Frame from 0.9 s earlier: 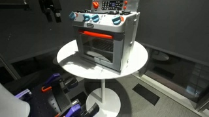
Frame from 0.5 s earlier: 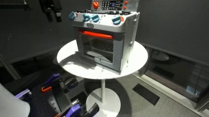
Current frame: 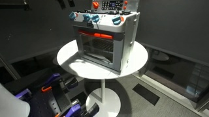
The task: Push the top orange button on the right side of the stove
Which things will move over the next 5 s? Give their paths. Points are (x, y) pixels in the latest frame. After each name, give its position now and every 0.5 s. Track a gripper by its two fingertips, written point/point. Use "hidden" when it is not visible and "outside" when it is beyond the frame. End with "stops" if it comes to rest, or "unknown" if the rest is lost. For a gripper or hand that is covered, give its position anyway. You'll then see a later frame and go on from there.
black robot gripper: (63, 8)/(72, 7) outside outside outside outside outside outside (125, 3)/(135, 2) outside outside outside

